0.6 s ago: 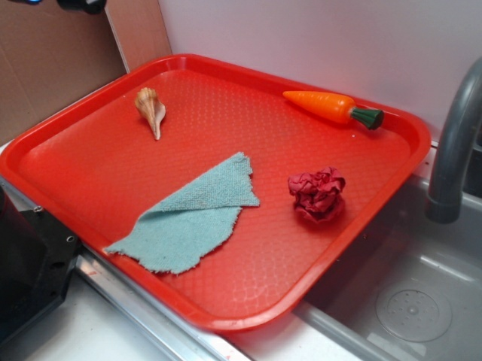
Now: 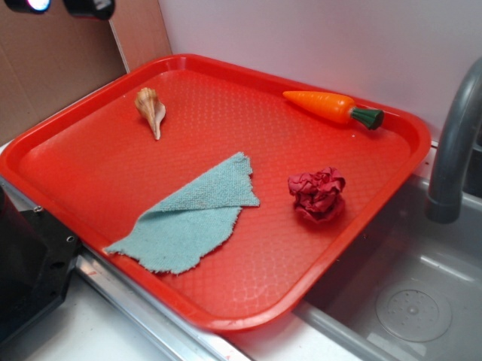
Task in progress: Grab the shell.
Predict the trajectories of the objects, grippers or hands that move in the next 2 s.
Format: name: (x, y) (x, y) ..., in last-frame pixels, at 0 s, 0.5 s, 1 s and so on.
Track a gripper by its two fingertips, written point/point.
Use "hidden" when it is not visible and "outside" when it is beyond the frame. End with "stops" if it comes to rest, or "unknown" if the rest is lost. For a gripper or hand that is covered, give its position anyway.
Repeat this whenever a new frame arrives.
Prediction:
black robot gripper: (35, 11)/(84, 15) (57, 40)/(116, 28) (91, 84)/(147, 62) (107, 99)/(157, 83) (123, 114)/(167, 105)

